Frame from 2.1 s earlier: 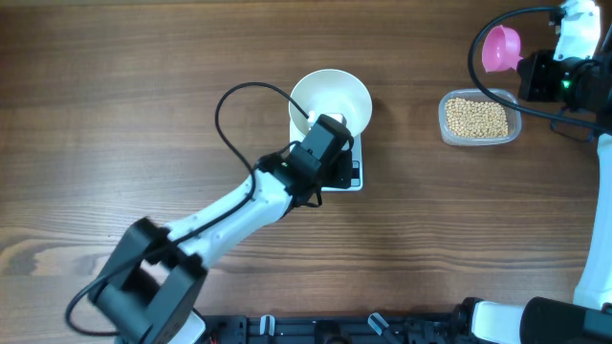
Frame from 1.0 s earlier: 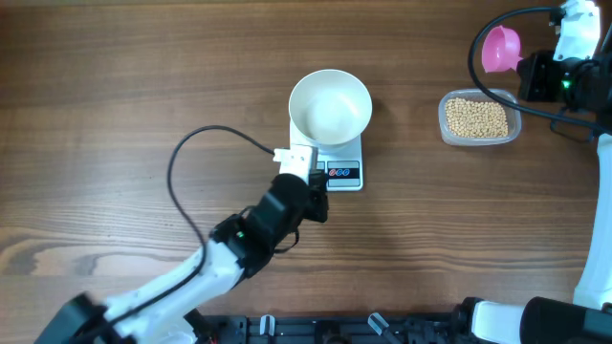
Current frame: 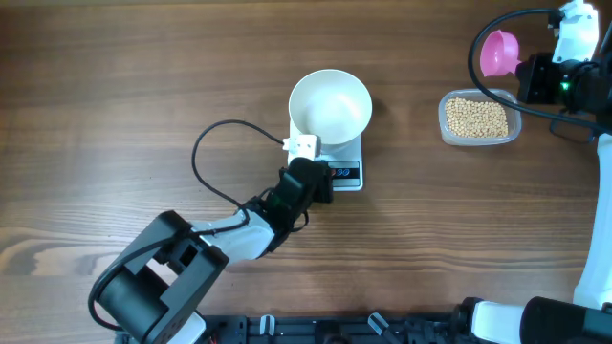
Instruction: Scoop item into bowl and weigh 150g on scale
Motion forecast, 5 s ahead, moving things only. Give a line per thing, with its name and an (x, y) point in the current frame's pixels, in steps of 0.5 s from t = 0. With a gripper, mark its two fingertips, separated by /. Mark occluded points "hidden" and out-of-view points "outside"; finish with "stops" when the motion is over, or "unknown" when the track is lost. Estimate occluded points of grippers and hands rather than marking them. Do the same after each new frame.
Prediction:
robot's left gripper: (326, 163)/(326, 163) (331, 168)/(331, 168) (333, 168)/(333, 168) (332, 169)/(332, 169) (334, 171)/(334, 171) (333, 171)/(333, 171) (334, 171)/(334, 171) (334, 172)/(334, 172) (332, 173)/(332, 173) (323, 124)/(323, 124) (132, 149)/(177, 125)

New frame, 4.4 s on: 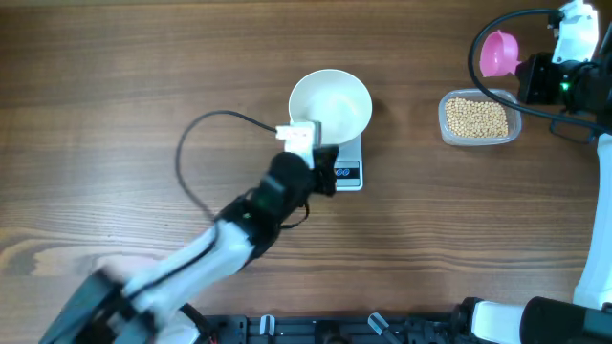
pink measuring scoop: (502, 55) (502, 63) (503, 67) (511, 61) (512, 46) (515, 46) (532, 80) (520, 69) (513, 61) (513, 63) (508, 83)
robot's left gripper: (336, 149)/(336, 149) (140, 133)/(186, 112) (131, 189)/(172, 160) (130, 198)/(171, 169) (129, 198)/(170, 169) (139, 148)/(180, 123) (189, 161)/(227, 147) (176, 174)/(216, 155) (196, 141)/(220, 122) (255, 210)/(296, 214) (261, 180)/(307, 184)
robot's right gripper: (519, 69)/(520, 69) (519, 70)/(520, 70) (523, 82)/(523, 81) (526, 82)/(526, 82) (530, 46)/(531, 46) (525, 51)/(526, 51) (547, 92)/(547, 92) (537, 104)/(537, 104) (530, 68)/(530, 68) (528, 74)/(528, 74) (522, 92)/(522, 92)

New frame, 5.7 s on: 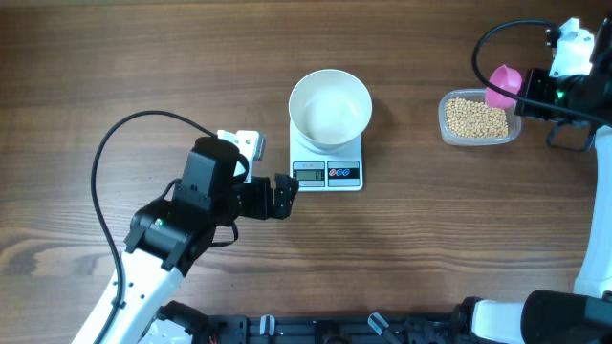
pink measuring scoop: (506, 89) (504, 93) (502, 100) (499, 108) (499, 107) (499, 105) (499, 110) (498, 116) (487, 116) (482, 117) (481, 118)
robot's right gripper: (521, 95)/(521, 95) (520, 98)/(520, 98) (519, 107)/(520, 107) (514, 109)/(514, 109) (514, 108)/(515, 108) (514, 107)/(515, 107) (516, 105)/(517, 105) (511, 114)/(511, 114) (488, 115)/(489, 115) (489, 119)/(489, 119) (493, 122)/(493, 122)

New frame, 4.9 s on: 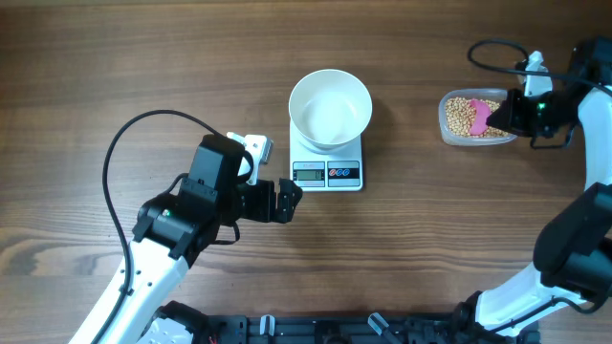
pink measuring scoop: (481, 118) (481, 118) (481, 119) (478, 117) (486, 118) (493, 117) (490, 110) (441, 103) (380, 87) (355, 87) (345, 85)
robot's right gripper: (489, 122)/(489, 122) (489, 128)/(489, 129) (496, 131)/(496, 131) (492, 128)/(493, 128) (509, 132)/(509, 132) (523, 134)/(523, 134) (520, 129)/(520, 129) (471, 122)/(471, 122) (412, 94)/(412, 94) (376, 94)/(376, 94) (367, 92)/(367, 92)

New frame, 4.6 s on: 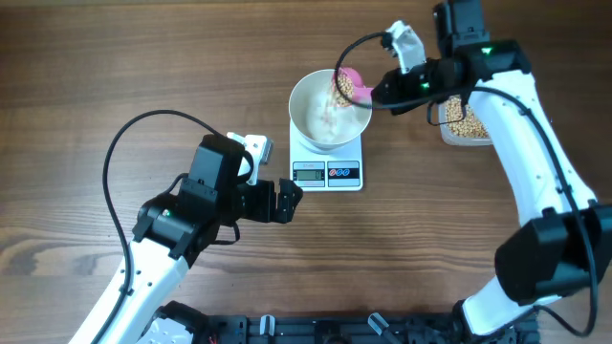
pink measuring scoop: (352, 88) (343, 84) hidden (439, 69) (459, 88) (484, 112) (488, 114) (479, 116) stops
robot's right gripper: (375, 94)/(375, 94) (363, 93)/(363, 93) (359, 93)/(359, 93) (433, 81)/(433, 81) (514, 103)/(514, 103) (500, 123)/(501, 123) (493, 127)/(493, 127) (485, 128)/(485, 128) (482, 126)/(483, 126) (482, 132)/(483, 132) (494, 135)/(494, 135)

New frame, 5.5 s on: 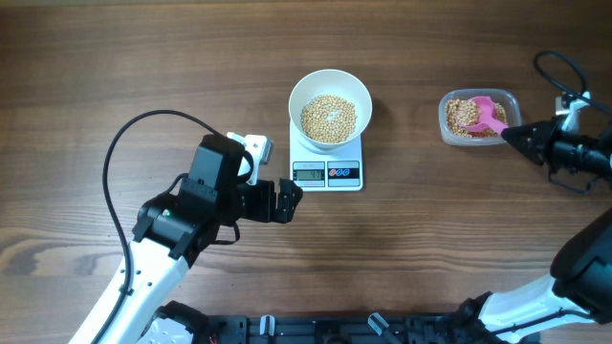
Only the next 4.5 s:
pink measuring scoop: (481, 116) (496, 97) (453, 82) (358, 85) (338, 88) (335, 86) (338, 81) (367, 70) (472, 83) (496, 97)
robot's right gripper: (505, 133)/(505, 133) (526, 122)/(526, 122) (476, 107)/(476, 107) (385, 99)/(385, 99) (357, 106)/(357, 106) (353, 109)/(353, 109) (363, 100)/(364, 100) (367, 99)/(368, 98) (506, 105)/(507, 105) (499, 119)/(499, 119)

